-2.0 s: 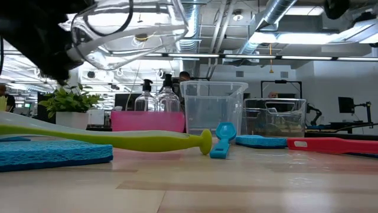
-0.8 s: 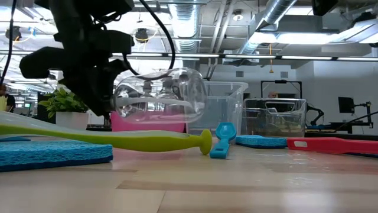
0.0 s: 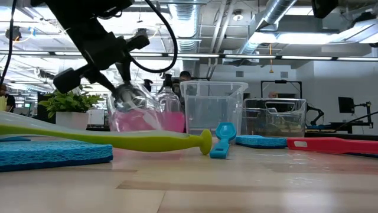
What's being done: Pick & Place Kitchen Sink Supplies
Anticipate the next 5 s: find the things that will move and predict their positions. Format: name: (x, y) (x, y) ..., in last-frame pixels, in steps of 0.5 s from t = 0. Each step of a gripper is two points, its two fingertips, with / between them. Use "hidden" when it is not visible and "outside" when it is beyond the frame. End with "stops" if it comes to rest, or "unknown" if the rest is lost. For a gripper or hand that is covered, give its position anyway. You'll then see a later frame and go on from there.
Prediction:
clear soap dispenser bottle: (135, 111) (155, 99) (174, 96) (226, 112) (215, 115) (205, 117) (196, 117) stops
blue dish brush: (223, 140) (223, 140) (226, 140) (229, 141) (231, 141) stops
left gripper: (116, 92)/(128, 85) (135, 79)/(148, 71) (146, 82)/(161, 73) (158, 86)/(170, 78) (152, 93)/(162, 82) (146, 98)/(156, 85) (144, 93)/(157, 80) (143, 74)/(155, 61) (151, 31)/(157, 20) (156, 5)/(155, 0) (156, 12)/(156, 6)
right gripper: outside outside outside outside outside outside (297, 0)/(307, 0) (294, 0)/(305, 0) (293, 2)/(303, 0) (290, 17)/(300, 0) (289, 34)/(299, 0)

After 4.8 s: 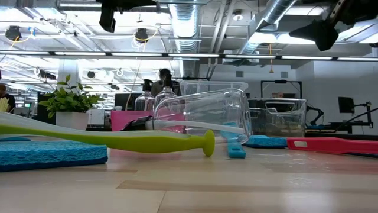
left gripper: (157, 4)/(156, 0) (155, 24)/(156, 16) (167, 25)/(169, 14) outside outside outside (214, 46)/(220, 37) (198, 59)/(204, 52) (153, 70)/(164, 67) (155, 68)/(167, 66) (151, 79)/(167, 76)

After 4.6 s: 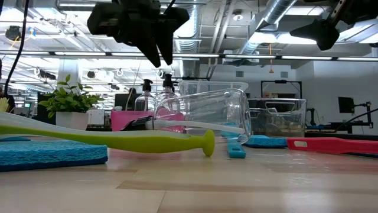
left gripper: (158, 67)/(169, 65) (149, 82)/(166, 79) (139, 96)/(163, 93) (132, 109)/(160, 105) (132, 116)/(158, 110) (140, 116)/(164, 110) (138, 117)/(164, 111) (135, 130)/(158, 121) (138, 130)/(156, 121) (142, 131)/(154, 122) (145, 130)/(154, 121)

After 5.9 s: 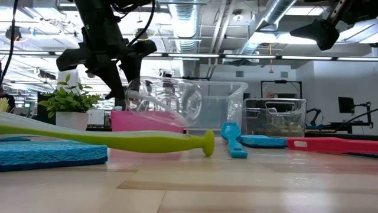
clear soap dispenser bottle: (159, 101) (156, 73) (150, 49) (137, 47) (134, 56) (135, 74) (135, 90) (133, 95) (132, 99) (131, 102) (131, 104)
left gripper: (122, 99)/(135, 92) (127, 64)/(141, 56) (130, 33)/(144, 25) (129, 24)/(140, 21) (127, 31)/(138, 29) (128, 48)/(139, 45) (129, 62)/(138, 60) (127, 69)/(136, 66) (126, 73)/(135, 70) stops

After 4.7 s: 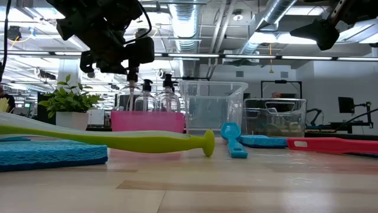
left gripper: (125, 74)/(136, 70) (125, 74)/(136, 70) (125, 74)/(137, 71) (122, 74)/(141, 71) (122, 72)/(142, 71) (120, 70)/(141, 68) (120, 66)/(141, 65) (118, 56)/(138, 56) (115, 33)/(133, 27) (119, 9)/(120, 0) (108, 0)/(105, 0)

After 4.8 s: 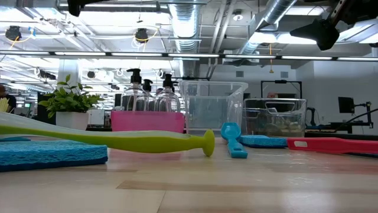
left gripper: (113, 0)/(112, 0) (100, 0)/(94, 0) (101, 30)/(93, 11) (102, 47)/(92, 17) (102, 44)/(93, 14) (102, 43)/(93, 12) stops
right gripper: (289, 33)/(299, 0) (289, 33)/(299, 0) (288, 29)/(297, 0) (286, 27)/(297, 0) outside outside (233, 20)/(243, 10) (259, 47)/(266, 36) (285, 73)/(289, 62) (299, 103)/(302, 93) (298, 134)/(301, 127)

